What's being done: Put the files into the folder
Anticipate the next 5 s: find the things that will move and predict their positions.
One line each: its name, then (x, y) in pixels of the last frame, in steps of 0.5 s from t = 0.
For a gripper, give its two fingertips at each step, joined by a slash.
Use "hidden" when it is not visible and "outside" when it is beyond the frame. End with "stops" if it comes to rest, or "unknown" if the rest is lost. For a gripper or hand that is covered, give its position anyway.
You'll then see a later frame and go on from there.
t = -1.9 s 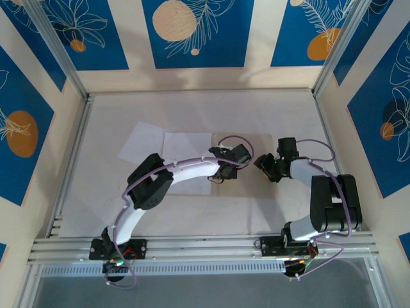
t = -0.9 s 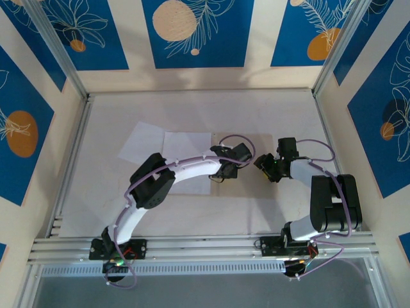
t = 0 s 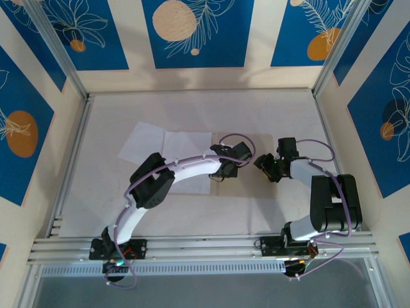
robot's left gripper: (222, 170)/(224, 171) (223, 171)/(224, 171) (225, 171)/(226, 171) (227, 171)/(227, 171) (227, 168)/(228, 168) (224, 162)/(228, 163) (219, 156)/(225, 157) (216, 145)/(222, 145) (220, 145)/(225, 146) (206, 138)/(215, 139) (160, 151)/(173, 146)
robot's right gripper: (256, 165)/(263, 173) (256, 165)/(263, 173) (256, 164)/(264, 171) (256, 163)/(264, 171) (256, 163)/(264, 171) (256, 163)/(264, 171) (256, 164)/(263, 171) (256, 164)/(263, 171) (256, 164)/(263, 171) (256, 163)/(264, 170) (264, 159)/(271, 167)

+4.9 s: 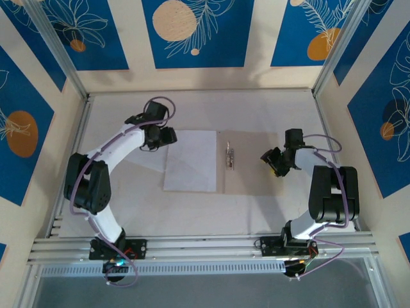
loose white paper sheet: (155, 149) (155, 149) (152, 150) (152, 151) (151, 152) (147, 154) (141, 157) (141, 157) (138, 158) (125, 166) (122, 168)
robot's left gripper: (160, 144)/(173, 139) (167, 161)/(177, 156) (163, 166)/(172, 160) (161, 167)/(171, 160) (160, 169)/(170, 163) (151, 172)/(161, 166) (126, 174)/(137, 169) (151, 157)/(160, 151) (155, 172)/(164, 165) (132, 187)/(143, 183) (113, 179)/(131, 169)
robot's right gripper: (263, 161)/(270, 169) (261, 159)/(269, 166) (249, 164)/(258, 171) (245, 168)/(253, 174) (251, 166)/(259, 172) (255, 163)/(263, 170) (255, 165)/(263, 173) (243, 161)/(252, 167) (233, 158)/(242, 164) (221, 157)/(230, 163) (179, 146)/(187, 150)

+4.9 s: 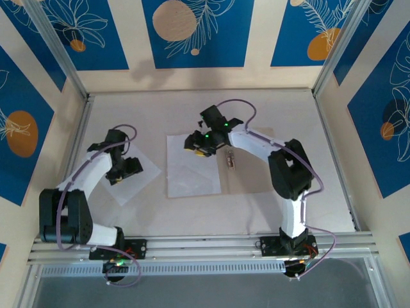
robot's left gripper: (121, 180)/(137, 172) (98, 184)/(115, 167) (104, 180)/(118, 165) (101, 185)/(115, 169) (102, 186)/(114, 172) (103, 185)/(114, 171) (102, 185)/(114, 171) (104, 182)/(114, 169) (103, 184)/(113, 172) (107, 179)/(116, 166) (108, 177)/(118, 163)
robot's right gripper: (187, 148)/(196, 152) (152, 146)/(160, 147) (138, 160)/(147, 159) stops

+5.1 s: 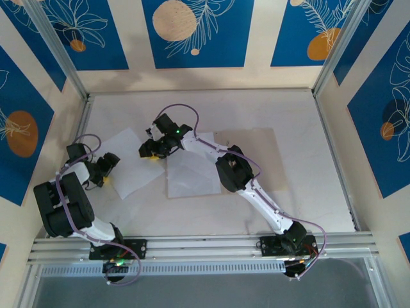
loose white paper sheet: (126, 163) (129, 161) (130, 160) (130, 159) (130, 157) (130, 156) (144, 151) (173, 142) (195, 136) (209, 134) (212, 138)
robot's left gripper: (109, 176)/(119, 162) (114, 173)/(123, 159) (119, 171)/(126, 159) (121, 169)/(126, 160) (122, 165)/(126, 158) (124, 160)/(126, 154) (134, 154)/(137, 149) (166, 142)/(169, 138) (190, 133)/(192, 129) (198, 137)/(199, 134) (200, 144)/(201, 141)
robot's right gripper: (140, 158)/(148, 159) (140, 158)/(149, 159) (141, 158)/(148, 159) (140, 159)/(148, 160) (143, 156)/(151, 157) (164, 148)/(171, 152) (192, 148)/(197, 155) (212, 148)/(213, 158) (224, 146)/(223, 155) (225, 141)/(223, 147) (227, 141)/(224, 146)

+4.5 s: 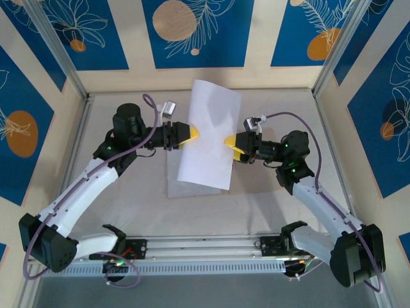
open beige folder with metal clip: (225, 162) (225, 162) (225, 162) (225, 162) (225, 162) (225, 162) (225, 162) (216, 165) (206, 168) stops
loose white paper sheet: (209, 134) (212, 138) (214, 142) (217, 144) (225, 140) (248, 148) (253, 155) (236, 155) (220, 155) (222, 168) (229, 166)
robot's left gripper: (198, 137)/(199, 134) (199, 144)/(201, 141) (200, 147)/(201, 145) (202, 147)/(204, 145) (196, 152)/(203, 145) (191, 172)/(202, 164) (190, 183)/(202, 177) (178, 188)/(189, 181) (158, 191)/(169, 183) stops
robot's right gripper: (225, 141)/(223, 147) (227, 141)/(224, 146) (226, 142)/(224, 146) (225, 143)/(224, 145) (233, 136)/(233, 136) (251, 145)/(251, 146) (254, 153)/(254, 153) (239, 156)/(239, 156) (215, 150)/(215, 150) (233, 167)/(233, 168) (242, 163)/(242, 163)

